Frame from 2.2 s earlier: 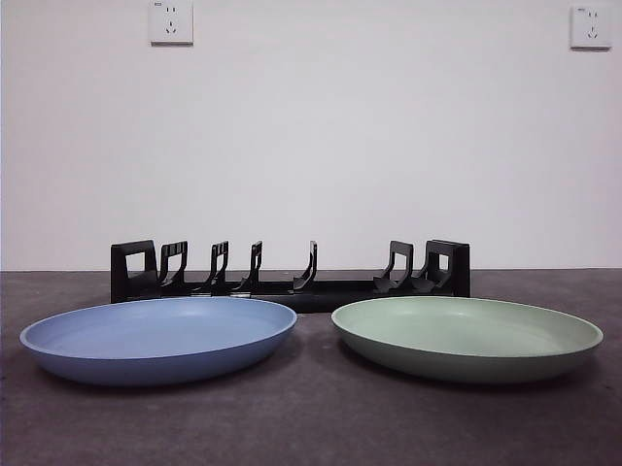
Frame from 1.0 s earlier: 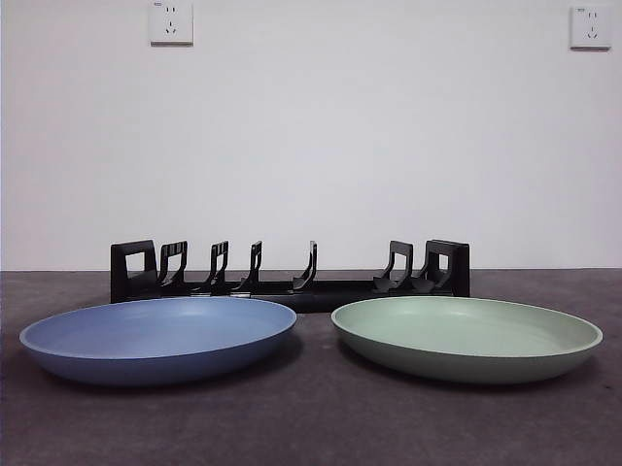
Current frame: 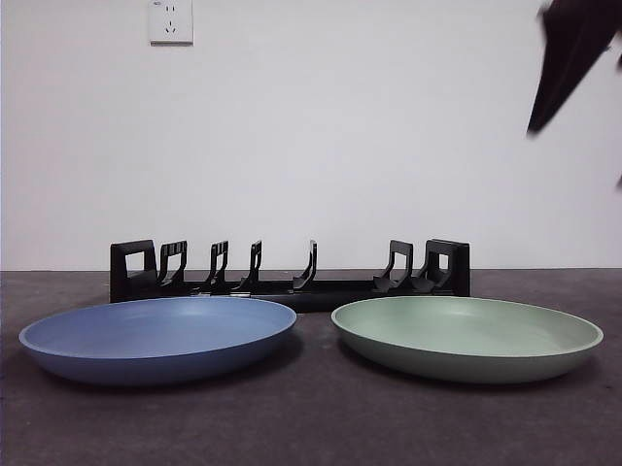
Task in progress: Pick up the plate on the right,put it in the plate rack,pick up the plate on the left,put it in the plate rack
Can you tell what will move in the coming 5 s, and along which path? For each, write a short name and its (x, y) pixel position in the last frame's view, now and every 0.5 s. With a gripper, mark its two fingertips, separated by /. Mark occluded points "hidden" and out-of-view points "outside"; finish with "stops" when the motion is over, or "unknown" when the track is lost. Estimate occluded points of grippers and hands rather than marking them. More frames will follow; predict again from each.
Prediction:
green plate: (466, 338) (466, 338) (466, 338) (465, 338) (459, 306) (449, 194) (424, 92) (400, 49) (390, 44) (376, 47) (344, 57)
left gripper: outside outside outside outside outside (205, 31)/(219, 2) (278, 54)/(302, 2) (305, 67)/(328, 15) (307, 59)/(315, 38) (312, 62)/(317, 46) (325, 49)/(329, 37)
right gripper: (532, 133)/(619, 186) (524, 262)/(615, 300) (538, 320)/(603, 341) (553, 335)/(584, 335) (552, 302)/(565, 304) (552, 191)/(564, 195) (529, 107)/(539, 115) (503, 83)/(511, 94) (495, 79)/(503, 92) (479, 51)/(488, 89) outside

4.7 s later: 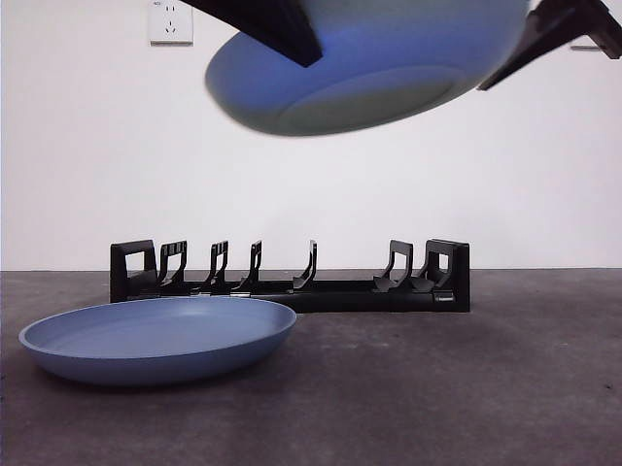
green plate: (367, 50) (328, 61) (222, 41) (205, 145) (205, 203) (202, 221) stops
left gripper: (314, 61)/(319, 47) (332, 42)/(335, 31) outside (222, 97)/(224, 92) (226, 164)/(228, 159) (226, 188)/(228, 182) (202, 160)/(221, 151) (151, 93)/(178, 80) (97, 16)/(121, 0) outside outside
right gripper: (471, 29)/(480, 88) outside outside outside outside outside outside outside (282, 117)/(348, 154) (236, 257)/(305, 270) (256, 317)/(315, 322)

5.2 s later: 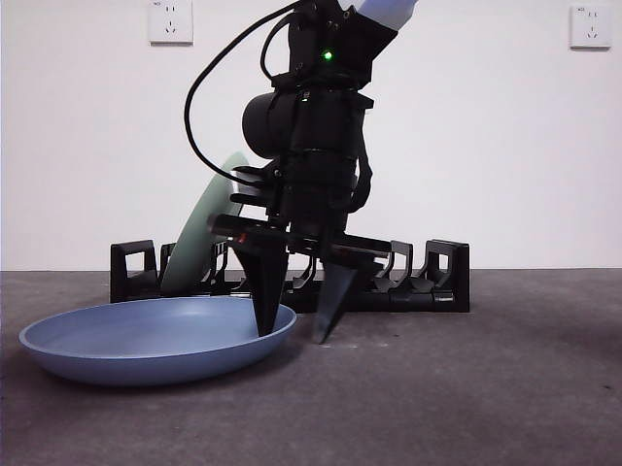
blue plate: (158, 340) (166, 331) (279, 101) (304, 29) (295, 63) (322, 22) (319, 83) (306, 156) (303, 194) (297, 222) (297, 229)
left gripper: outside outside (213, 63)/(240, 35) (253, 73)/(268, 26) (253, 67)/(261, 47) outside (343, 59)/(345, 53) (333, 122)/(335, 116) (333, 163)/(334, 157) (329, 194)/(331, 188) (328, 206)/(331, 200)
right gripper: (264, 336)/(319, 342) (292, 294)/(301, 296) (395, 95)/(403, 99) (417, 50)/(426, 60) (414, 36)/(443, 64) outside outside outside outside outside outside

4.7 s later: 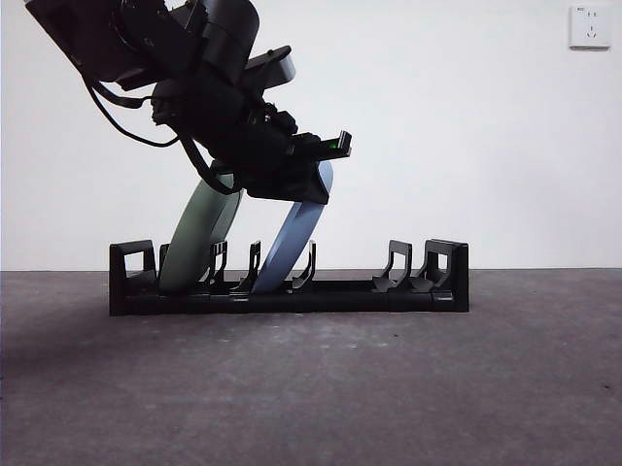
left gripper: (327, 203)/(328, 197) (328, 207)/(332, 201) (320, 177)/(337, 170) (305, 121)/(331, 112) (278, 9)/(301, 0) outside outside outside outside outside outside

